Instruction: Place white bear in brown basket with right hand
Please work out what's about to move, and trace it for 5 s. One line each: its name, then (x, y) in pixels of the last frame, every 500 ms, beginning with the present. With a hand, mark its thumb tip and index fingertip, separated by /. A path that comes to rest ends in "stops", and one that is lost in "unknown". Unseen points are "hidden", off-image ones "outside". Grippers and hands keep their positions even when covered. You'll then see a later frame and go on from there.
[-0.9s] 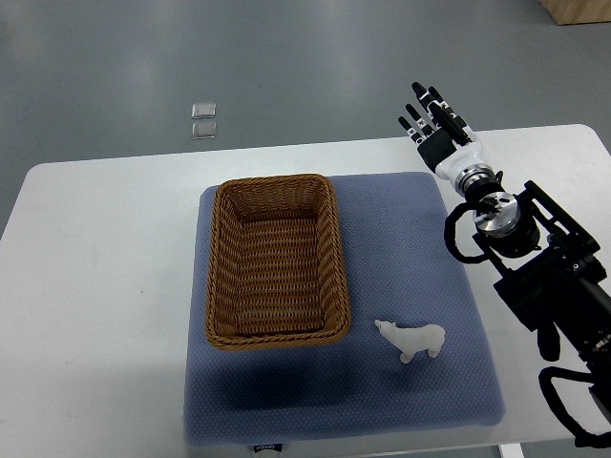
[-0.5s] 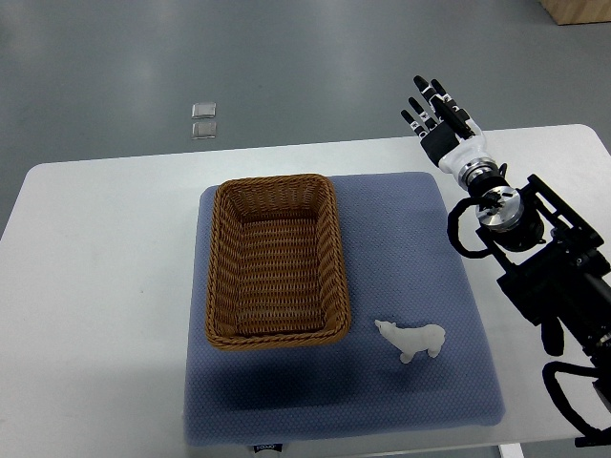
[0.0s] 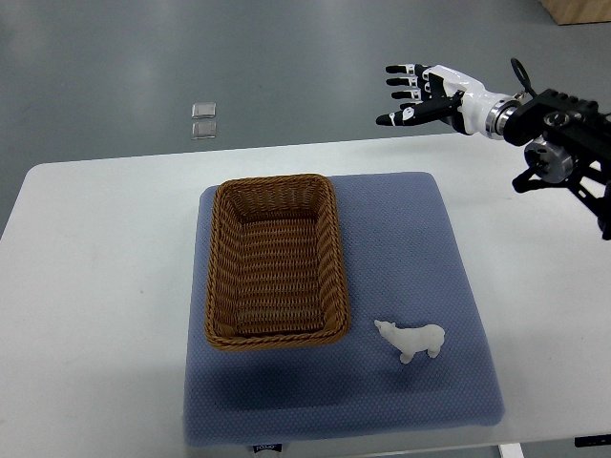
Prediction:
white toy bear: (411, 341) (411, 341) (411, 341) (411, 341) (411, 341) (411, 341) (411, 341) (411, 341) (411, 341) (418, 291) (426, 169)
black and white robot hand: (379, 120)/(388, 69) (423, 245)/(376, 201) (437, 281)/(392, 236) (443, 311)/(399, 263) (438, 330)/(393, 279) (433, 349)/(388, 295) (430, 357)/(386, 303) (427, 362)/(384, 308) (421, 359)/(395, 322) (422, 305)/(404, 273) (428, 183)/(414, 149)

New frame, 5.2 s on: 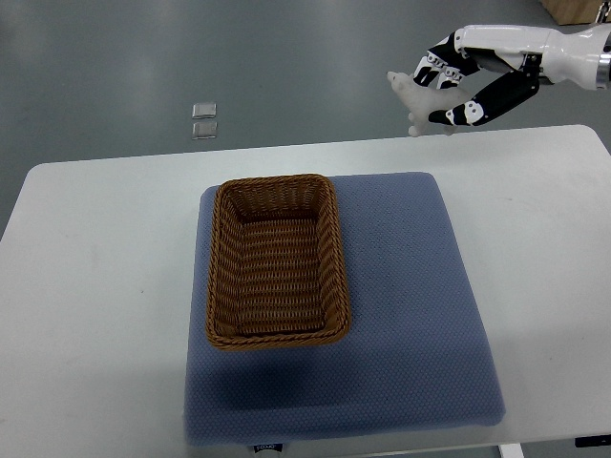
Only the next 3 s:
white toy bear: (430, 103) (329, 146) (266, 213) (263, 244) (260, 254) stops
black and white robot hand: (432, 117)/(418, 81) (332, 157)/(317, 126) (269, 222)/(255, 196) (264, 253)/(251, 227) (278, 265)/(253, 219) (315, 181)/(311, 131) (346, 114)/(358, 60)

